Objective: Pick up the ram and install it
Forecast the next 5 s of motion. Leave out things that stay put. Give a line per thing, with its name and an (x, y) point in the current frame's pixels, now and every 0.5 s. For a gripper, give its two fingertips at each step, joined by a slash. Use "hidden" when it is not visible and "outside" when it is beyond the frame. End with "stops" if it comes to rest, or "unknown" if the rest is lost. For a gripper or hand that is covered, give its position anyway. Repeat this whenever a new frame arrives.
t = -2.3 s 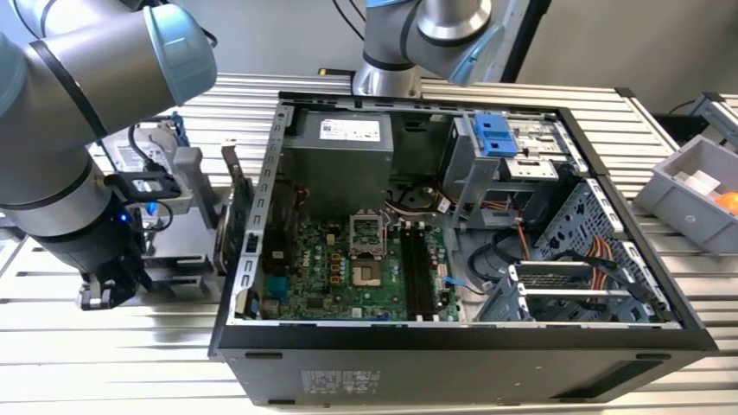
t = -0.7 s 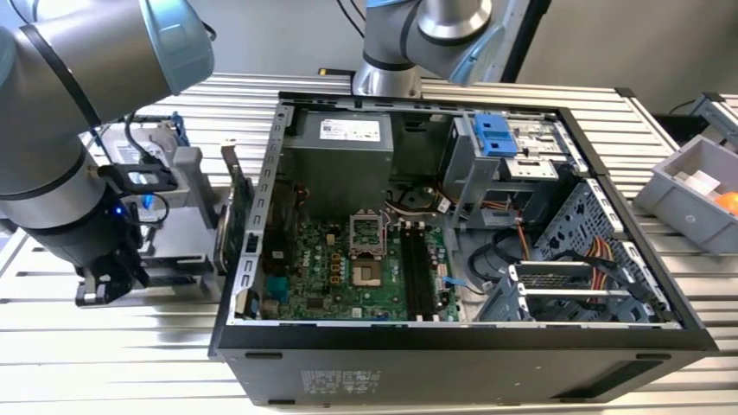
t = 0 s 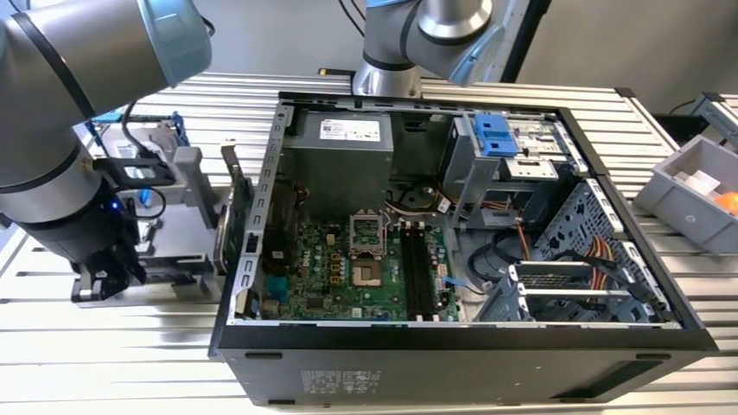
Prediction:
RAM stick: (135, 278) (133, 275) (131, 273) (130, 271) (127, 269) (125, 265) (122, 263) (121, 260) (119, 258) stops
gripper: (134, 280)/(134, 280) (132, 277)/(132, 277) (131, 275)/(131, 275) (129, 274)/(129, 274) (127, 271)/(127, 271) (125, 267)/(125, 267) (122, 264)/(122, 264) (121, 262)/(121, 262) (119, 260)/(119, 260) (117, 257)/(117, 257) (115, 254)/(115, 254)

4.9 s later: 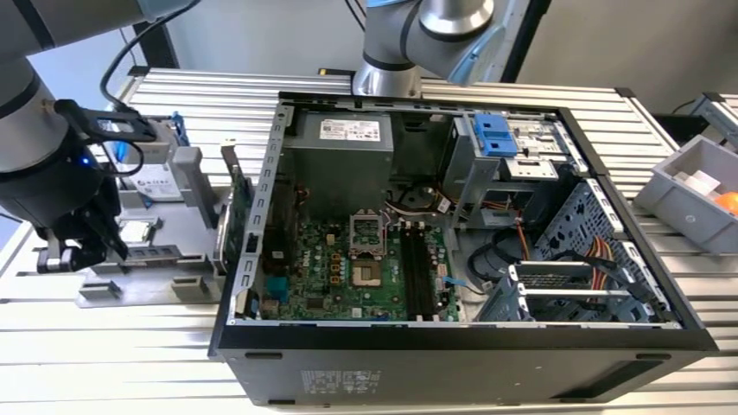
RAM stick: (116, 254) (114, 251) (112, 249) (110, 246) (108, 243) (106, 240) (104, 237) (102, 235) (100, 232) stops
gripper: (115, 255)/(115, 255) (113, 252)/(113, 252) (111, 250)/(111, 250) (109, 247)/(109, 247) (107, 244)/(107, 244) (105, 241)/(105, 241) (102, 238)/(102, 238) (100, 235)/(100, 235) (98, 232)/(98, 232) (97, 230)/(97, 230) (95, 228)/(95, 228)

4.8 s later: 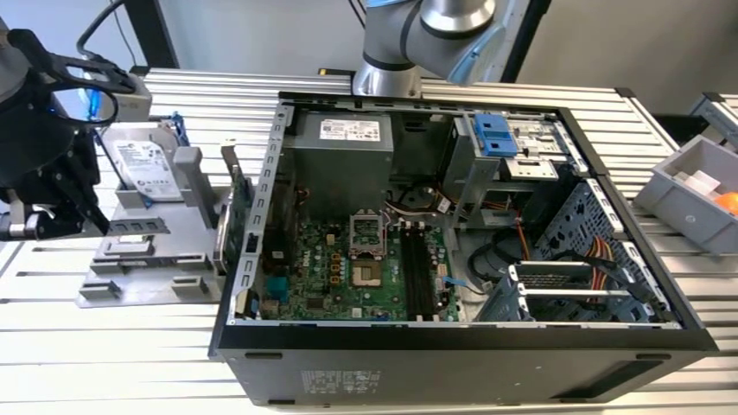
RAM stick: (97, 228) (95, 226) (92, 223) (90, 219) (89, 217) (87, 215) (85, 213) (83, 209) (81, 207) stops
gripper: (96, 229)/(96, 229) (94, 226)/(94, 226) (92, 224)/(92, 224) (89, 220)/(89, 220) (87, 217)/(87, 217) (85, 215)/(85, 215) (84, 213)/(84, 213) (81, 209)/(81, 209) (79, 206)/(79, 206) stops

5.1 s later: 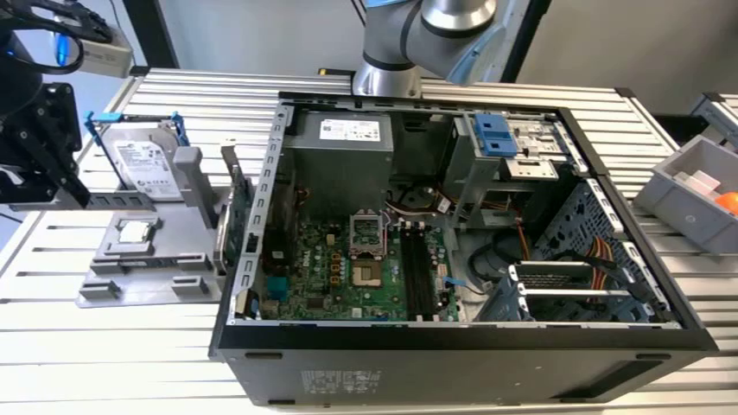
RAM stick: (77, 202) (75, 197) (72, 193) (69, 190) (66, 186) (65, 184) (67, 183) (79, 184) (91, 184) (103, 184) (116, 184)
gripper: (76, 200)/(76, 200) (74, 197)/(74, 197) (70, 191)/(70, 191) (68, 189)/(68, 189) (65, 185)/(65, 185) (63, 182)/(63, 182) (64, 182)/(64, 182) (74, 183)/(74, 183) (88, 183)/(88, 183) (100, 183)/(100, 183) (113, 183)/(113, 183)

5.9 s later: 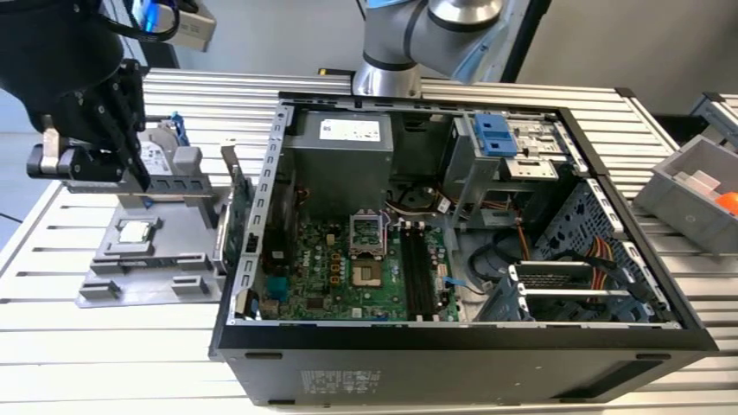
RAM stick: (137, 184) (149, 184) (160, 184) (172, 184) (184, 184) (195, 185) (205, 186) (215, 186) (226, 186) (236, 186) (247, 186)
gripper: (135, 184)/(135, 184) (149, 184)/(149, 184) (160, 184)/(160, 184) (172, 184)/(172, 184) (183, 184)/(183, 184) (194, 185)/(194, 185) (206, 185)/(206, 185) (217, 185)/(217, 185) (228, 185)/(228, 185) (238, 185)/(238, 185) (247, 186)/(247, 186)

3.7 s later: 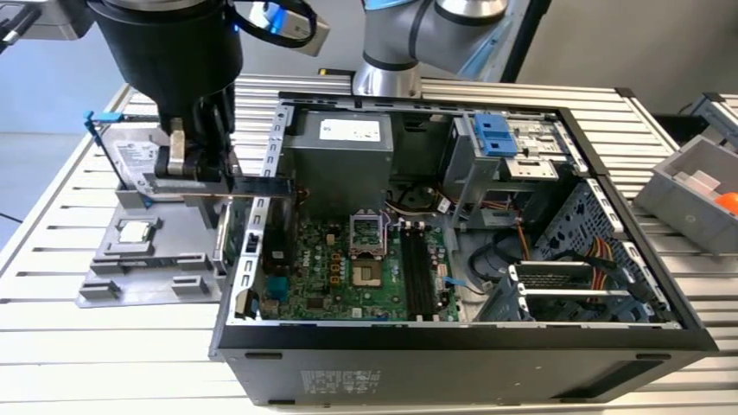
RAM stick: (219, 186) (230, 186) (240, 186) (251, 186) (261, 186) (271, 186) (279, 186) (287, 186) (295, 186) (303, 186) (312, 186)
gripper: (221, 185)/(221, 185) (232, 185)/(232, 185) (242, 185)/(242, 185) (251, 186)/(251, 186) (260, 186)/(260, 186) (269, 186)/(269, 186) (278, 186)/(278, 186) (286, 186)/(286, 186) (295, 186)/(295, 186) (304, 187)/(304, 187) (313, 187)/(313, 187)

